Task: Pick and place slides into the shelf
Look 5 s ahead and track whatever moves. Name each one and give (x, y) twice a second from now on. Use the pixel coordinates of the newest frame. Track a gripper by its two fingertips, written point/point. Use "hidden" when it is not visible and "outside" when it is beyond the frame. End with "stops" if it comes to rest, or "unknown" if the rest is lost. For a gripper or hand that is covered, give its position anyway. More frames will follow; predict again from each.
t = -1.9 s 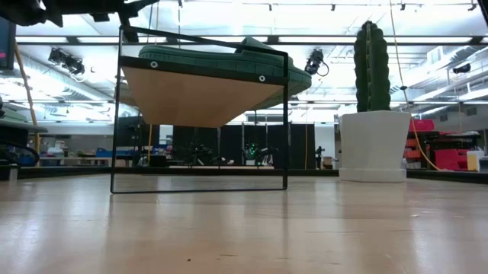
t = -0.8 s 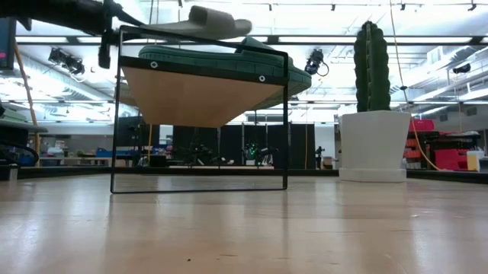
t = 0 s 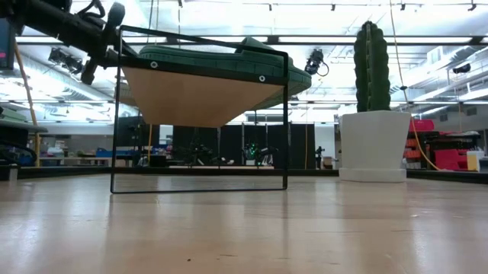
green slide sandal: (227, 68) (227, 68) (228, 68) (228, 67) (229, 67) (230, 66) (231, 65) (233, 63) (235, 61) (237, 59) (239, 57)
left gripper: (145, 67)/(145, 61) (142, 72)/(143, 65) (148, 84)/(149, 78) (145, 88)/(146, 81) (142, 91)/(143, 83) (142, 92)/(143, 84) (139, 98)/(141, 88) (139, 102)/(142, 92) (142, 106)/(145, 95) (145, 109)/(147, 97) (147, 111)/(148, 99)

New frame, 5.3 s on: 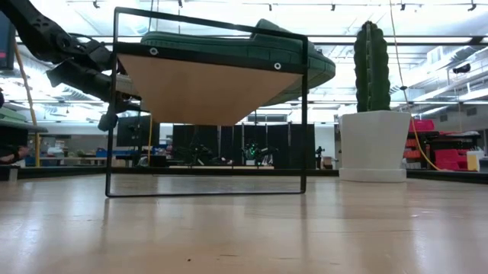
left gripper: (147, 111)/(149, 100) (148, 111)/(149, 100) (149, 110)/(150, 95) (150, 109)/(151, 89) (150, 105)/(152, 83) (146, 91)/(147, 69) (137, 83)/(140, 61) (120, 83)/(128, 62) (103, 84)/(116, 63) (97, 85)/(112, 64) (108, 88)/(122, 66)

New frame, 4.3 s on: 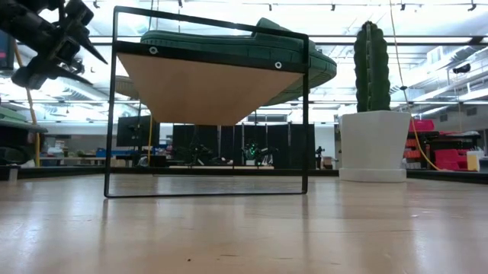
left gripper: (93, 84)/(108, 64) (104, 87)/(118, 65) (114, 89)/(128, 66) (124, 97)/(137, 72) (130, 93)/(138, 79) (132, 91)/(136, 82) (134, 92)/(138, 84) (135, 92)/(139, 86) (138, 90)/(142, 84) (145, 87)/(147, 81) (151, 89)/(154, 83)

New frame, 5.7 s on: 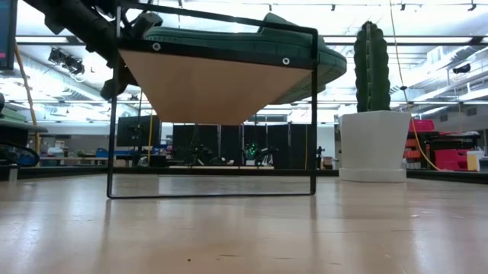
wooden shelf with black metal frame: (212, 94) (210, 92) (208, 90) (208, 90) (206, 87) stops
green slide sandal: (247, 52) (246, 48) (245, 45) (245, 45) (246, 40) (246, 37) stops
left gripper: (160, 91)/(162, 84) (158, 85)/(161, 79) (156, 80)/(158, 74) (150, 79)/(153, 72) (146, 90)/(153, 76) (139, 101)/(152, 79) (132, 106)/(147, 78) (136, 90)/(149, 62) (145, 65)/(151, 38) (153, 50)/(157, 24) (159, 39)/(162, 15)
right gripper: outside outside outside outside outside outside outside outside (299, 30)/(288, 11) (296, 62)/(287, 42) (291, 95)/(284, 75)

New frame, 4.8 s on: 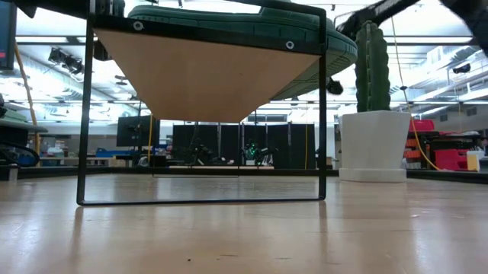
left gripper: (159, 43)/(162, 18) (160, 32)/(162, 9) stops
right gripper: (294, 85)/(286, 65) (287, 110)/(281, 88) (281, 120)/(278, 97) (271, 91)/(267, 71) (253, 68)/(247, 53) (239, 66)/(231, 55) (232, 75)/(221, 67) (224, 84)/(211, 80) (221, 88)/(207, 86) (219, 92)/(205, 90) (217, 95)/(206, 93)

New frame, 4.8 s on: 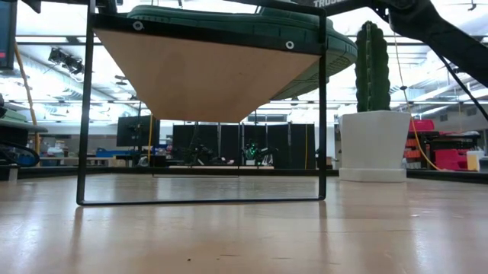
wooden shelf with black metal frame: (204, 84) (204, 84) (206, 84) (207, 81) (210, 79) (212, 77) (214, 75) (214, 73) (213, 70) stops
green slide sandal: (245, 37) (245, 37) (249, 34) (252, 29) (256, 24) (259, 20) (262, 15) (263, 12) (264, 8) stops
right gripper: (218, 94)/(204, 92) (215, 96)/(207, 95) (216, 96)/(213, 95) (217, 94)/(214, 94) (221, 94)/(218, 93) (225, 93)/(222, 92) (229, 92)/(226, 91) (229, 92)/(226, 91) (230, 91)/(227, 90) (230, 91)/(226, 90) (232, 90)/(222, 89)

